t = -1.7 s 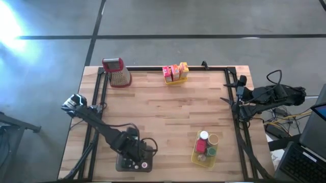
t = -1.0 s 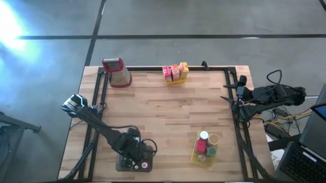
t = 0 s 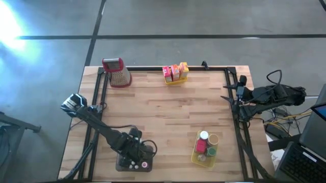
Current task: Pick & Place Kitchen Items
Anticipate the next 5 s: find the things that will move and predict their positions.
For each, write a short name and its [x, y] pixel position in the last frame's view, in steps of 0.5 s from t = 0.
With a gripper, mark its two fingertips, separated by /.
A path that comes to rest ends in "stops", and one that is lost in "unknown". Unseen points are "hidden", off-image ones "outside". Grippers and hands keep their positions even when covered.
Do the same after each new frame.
robot's left gripper: [136, 147]/[134, 152] [136, 147]/[134, 153] [140, 141]/[138, 149] [137, 139]/[135, 148] [140, 130]/[139, 138] [142, 125]/[142, 132] [142, 121]/[141, 129] [138, 122]/[136, 130] [135, 123]/[132, 130] [138, 123]/[136, 130] [138, 122]/[136, 129]

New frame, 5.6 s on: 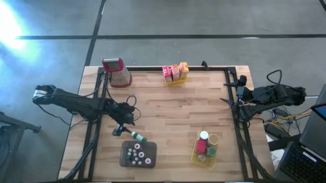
green and white tube: [139, 137] [139, 137] [139, 137] [139, 137] [139, 136] [139, 135] [140, 134] [141, 133] [142, 133] [142, 130] [144, 129]
robot's left gripper: [135, 125]/[131, 132] [135, 127]/[131, 134] [134, 129]/[131, 136] [137, 131]/[134, 137] [138, 131]/[134, 137] [137, 132]/[135, 135] [138, 130]/[136, 134] [138, 130]/[136, 134] [140, 127]/[138, 130] [140, 121]/[137, 125] [144, 120]/[140, 122]

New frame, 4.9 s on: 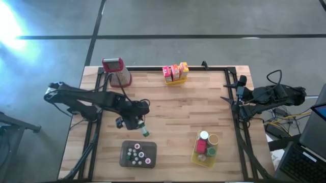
robot's left gripper: [142, 120]/[139, 122] [146, 124]/[142, 125] [148, 133]/[144, 132] [151, 139]/[147, 137] [154, 141]/[151, 139] [153, 145]/[150, 142] [152, 147]/[149, 144] stops

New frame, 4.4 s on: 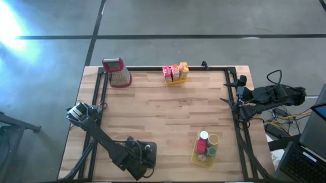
robot's left gripper: [152, 147]/[148, 144] [152, 148]/[149, 145] [152, 148]/[149, 145] [152, 148]/[149, 145] [154, 150]/[149, 145] [155, 147]/[148, 143] [155, 138]/[154, 149] [153, 141]/[156, 150] [152, 111]/[158, 120] [149, 100]/[151, 109] [138, 94]/[140, 103]

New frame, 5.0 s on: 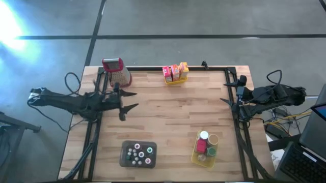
robot's left gripper: [138, 94]/[140, 103] [130, 96]/[132, 105] [127, 97]/[128, 106] [129, 101]/[130, 109] [131, 107]/[130, 116] stops
robot's right gripper: [220, 98]/[223, 86] [220, 98]/[223, 86] [220, 98]/[223, 86] [220, 98]/[223, 86] [220, 98]/[223, 86] [220, 98]/[223, 85] [220, 98]/[223, 86] [213, 100]/[214, 86] [210, 104]/[211, 92] [207, 107]/[209, 95] [206, 108]/[207, 96]

